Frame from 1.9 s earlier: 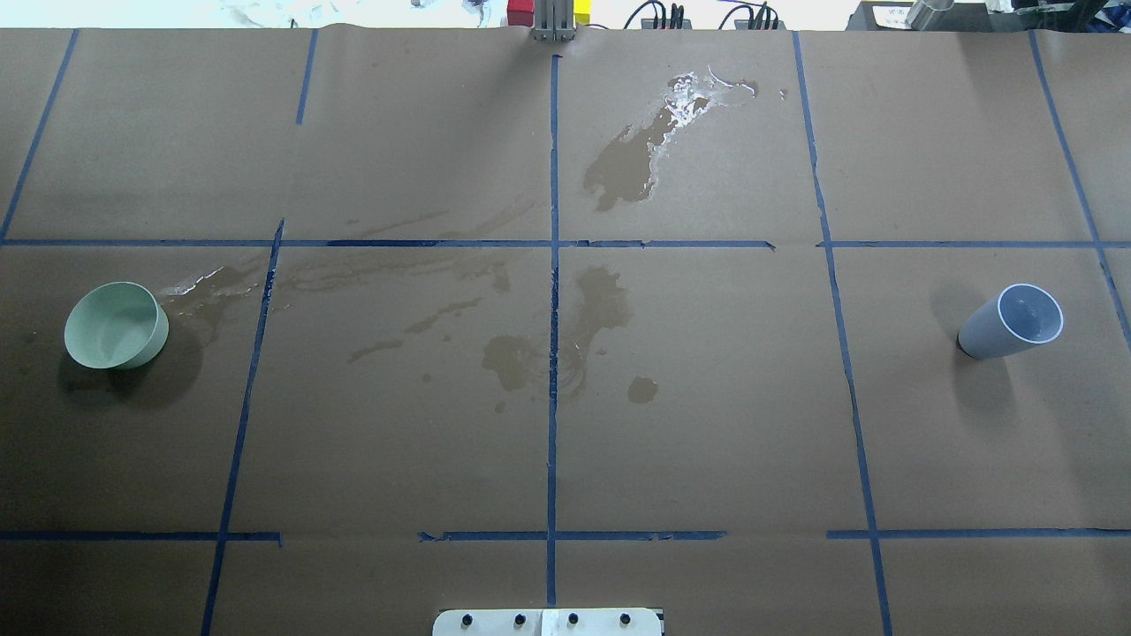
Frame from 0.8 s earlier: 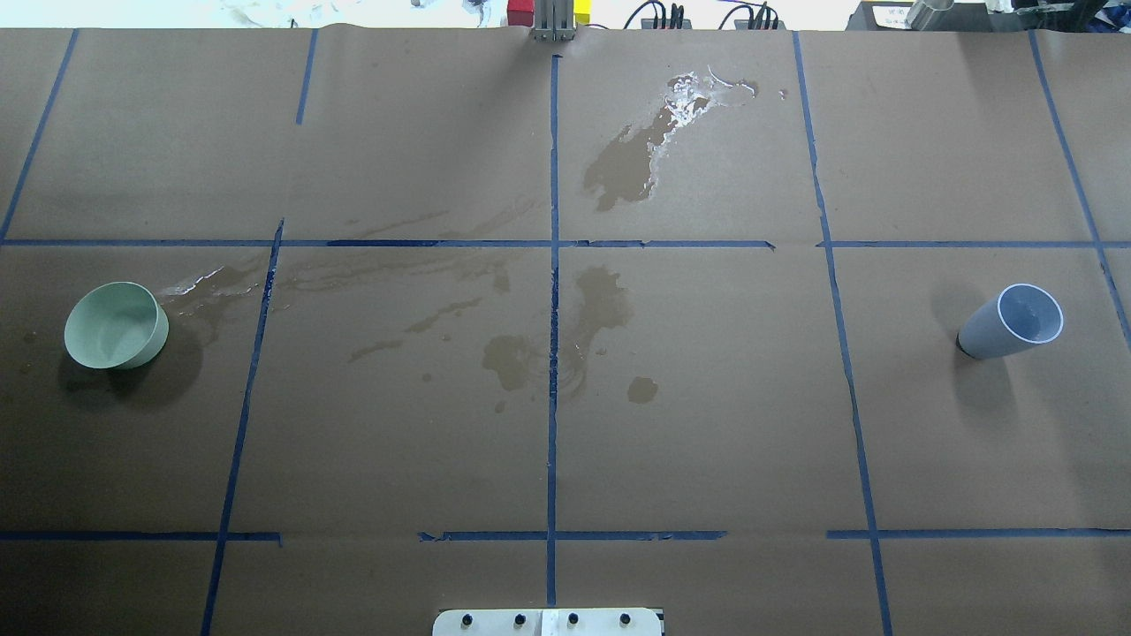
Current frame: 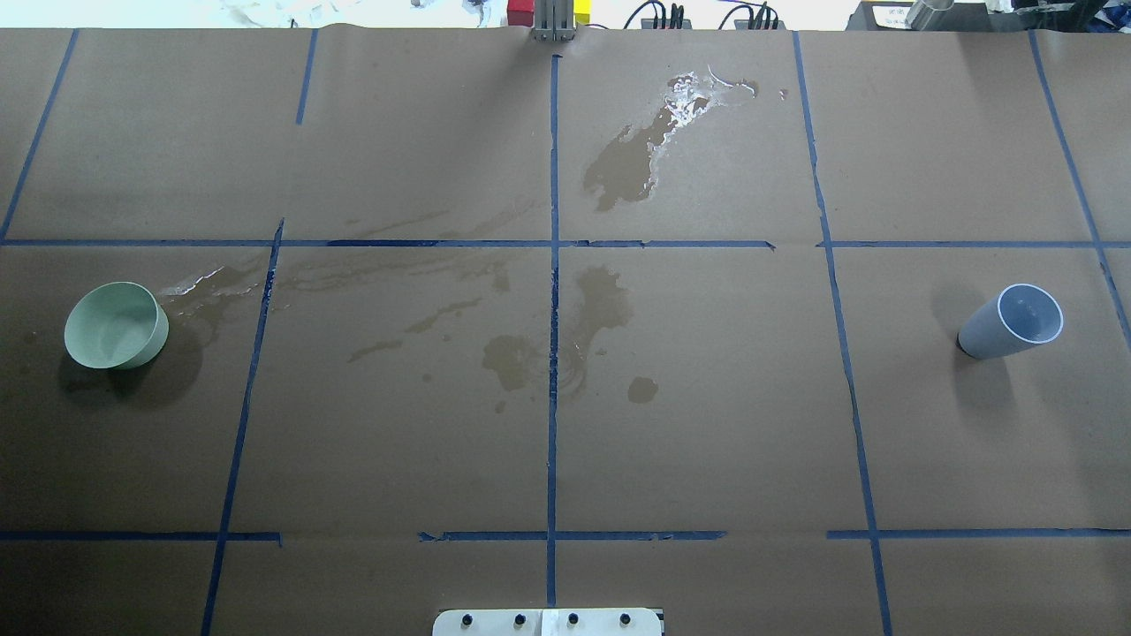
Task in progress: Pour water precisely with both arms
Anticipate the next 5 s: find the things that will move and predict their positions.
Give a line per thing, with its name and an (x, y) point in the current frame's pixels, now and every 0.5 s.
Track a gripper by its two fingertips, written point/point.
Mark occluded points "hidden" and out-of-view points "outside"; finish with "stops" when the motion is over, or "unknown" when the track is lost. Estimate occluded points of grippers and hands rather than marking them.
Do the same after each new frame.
mint green bowl: (117, 325) (117, 325) (117, 325) (117, 325) (117, 325) (125, 338) (224, 289) (395, 311) (498, 328) (550, 340) (554, 340)
robot's left gripper: outside outside outside outside/(57, 320) (52, 351)/(111, 348) (89, 352)/(104, 352) (194, 302)/(195, 302) (369, 319)/(371, 319) (481, 341)/(483, 341) (514, 347)/(516, 347) (504, 348)/(526, 348)

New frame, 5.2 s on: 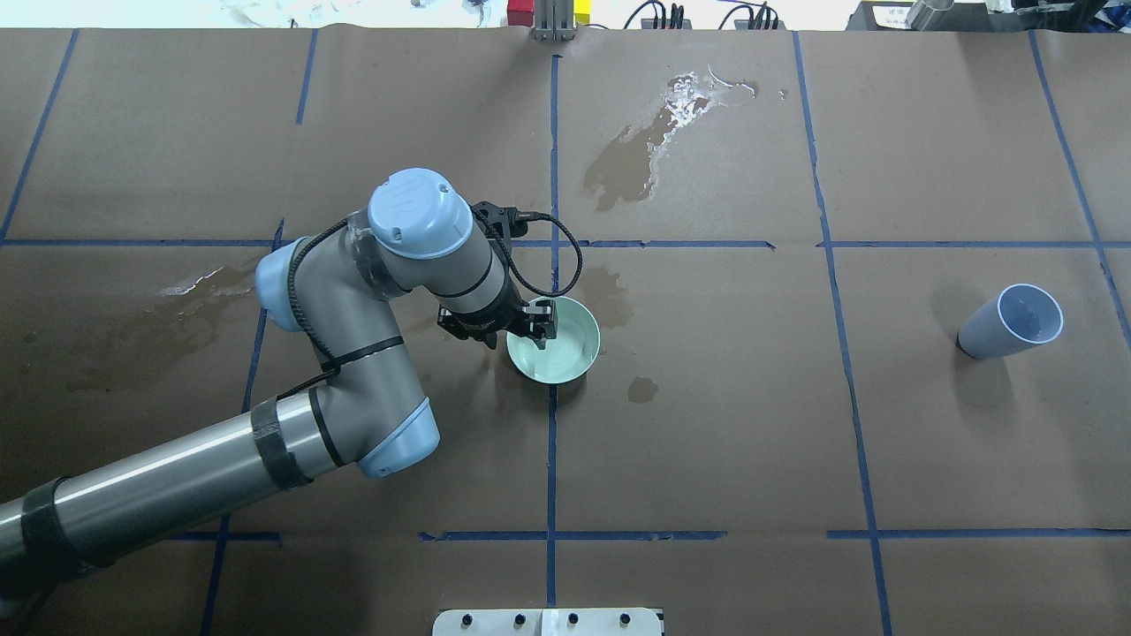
robot's left gripper: (495, 344)/(537, 344) (451, 318)/(518, 311) (386, 318)/(455, 308) (359, 321)/(428, 310) (351, 319)/(420, 308) (346, 315)/(416, 303) (343, 311)/(413, 299) stops
robot's right gripper: outside outside (1122, 342)/outside (1049, 349)/(1110, 342) (1014, 357)/(1080, 353) (993, 367)/(1061, 362) (984, 364)/(1053, 359) (982, 354)/(1049, 351) (977, 350)/(1043, 348) (981, 344)/(1046, 342) (971, 332)/(1037, 331)

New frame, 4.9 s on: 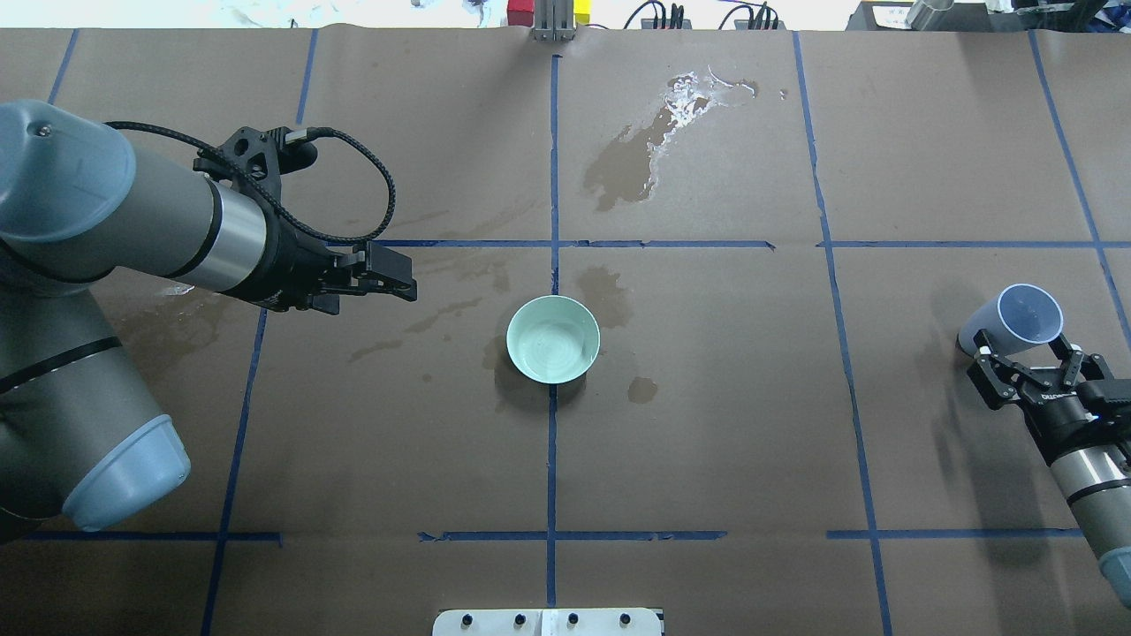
tall blue cup: (1011, 322) (1011, 322) (1013, 318) (1011, 318) (1010, 315) (998, 294) (954, 262) (842, 238) (749, 247) (699, 267) (650, 286)
robot's left gripper: (341, 305)/(411, 292) (338, 304)/(409, 291) (334, 303)/(406, 290) (334, 303)/(406, 290) (334, 303)/(405, 290) (325, 306)/(397, 293) (324, 308)/(396, 295) (325, 311)/(396, 298) (316, 313)/(388, 300) (304, 319)/(376, 305) (304, 319)/(375, 305)
robot's right gripper: (974, 334)/(1041, 333) (971, 329)/(1038, 328) (976, 320)/(1043, 319) (972, 311)/(1040, 310) (965, 305)/(1027, 305) (962, 284)/(1022, 281) (911, 258)/(973, 245) (801, 232)/(862, 214) (685, 250)/(747, 230) (616, 274)/(679, 252) (615, 287)/(674, 261)

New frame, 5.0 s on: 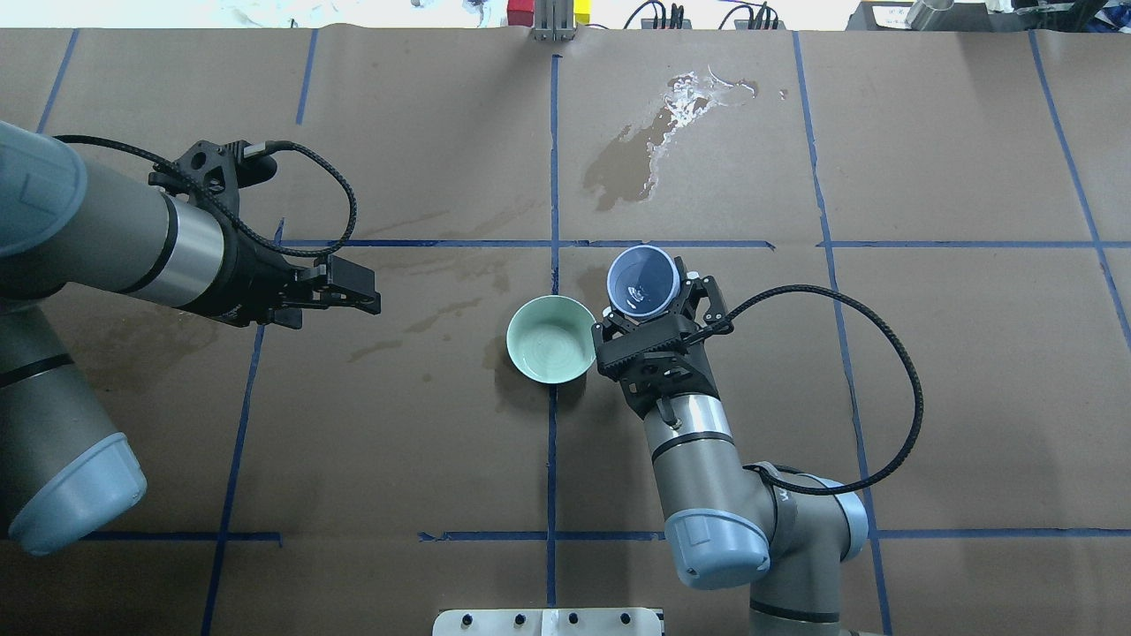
tall blue cup: (645, 288) (643, 290) (647, 295) (640, 294) (633, 292) (644, 293) (701, 297) (790, 301) (945, 305) (1020, 311) (1031, 317)
robot's right gripper: (614, 288)/(672, 262) (613, 294)/(661, 260) (617, 301)/(652, 261) (615, 302)/(642, 261) (604, 299)/(640, 259) (590, 292)/(645, 262) (613, 284)/(675, 276) (760, 288)/(811, 290) (924, 289)/(972, 294) (987, 296)/(1038, 302) (995, 305)/(1048, 309)

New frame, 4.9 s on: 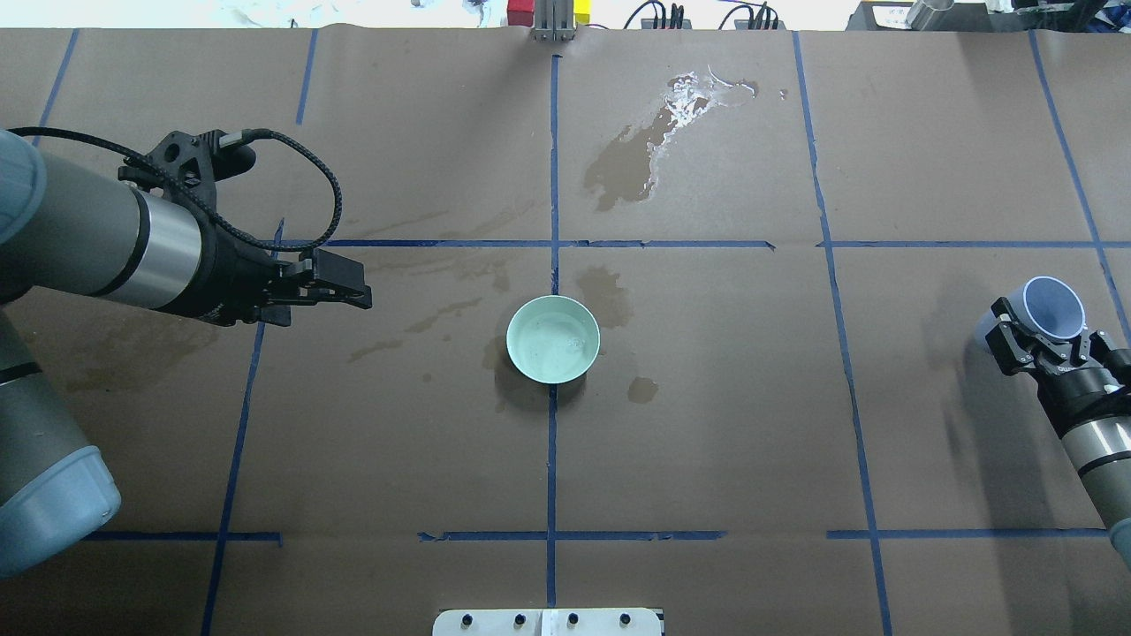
robot's left gripper: (292, 316)/(366, 300) (283, 320)/(357, 303) (282, 320)/(357, 303) (281, 320)/(356, 304) (279, 323)/(354, 307) (279, 324)/(354, 308) (301, 342)/(376, 325) (375, 371)/(447, 355) (435, 355)/(504, 341) (463, 356)/(529, 342) (487, 361)/(538, 350)
robot's right gripper: (993, 303)/(1046, 308) (997, 307)/(1050, 312) (998, 309)/(1053, 313) (999, 310)/(1062, 315) (1009, 304)/(1071, 309) (1024, 292)/(1088, 297) (1047, 274)/(1112, 279) (1107, 223)/outside outside outside outside

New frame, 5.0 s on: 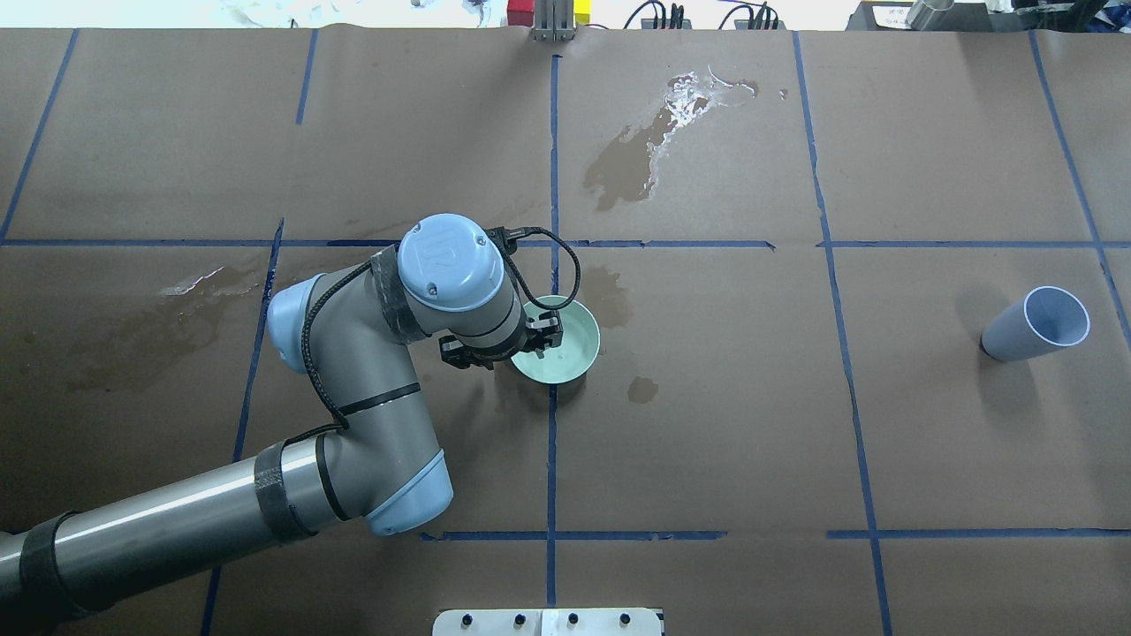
mint green bowl: (553, 339) (553, 339) (545, 336) (442, 309) (327, 289) (197, 301) (121, 326) (87, 352) (74, 367) stops
robot's left gripper: (489, 362)/(537, 352) (498, 367)/(525, 361) (498, 348)/(500, 348) (414, 319)/(416, 318) (286, 295)/(288, 295) (155, 299)/(157, 299) (81, 323)/(82, 323) (48, 349)/(49, 350) (25, 357)/(45, 361) outside/(12, 298) outside

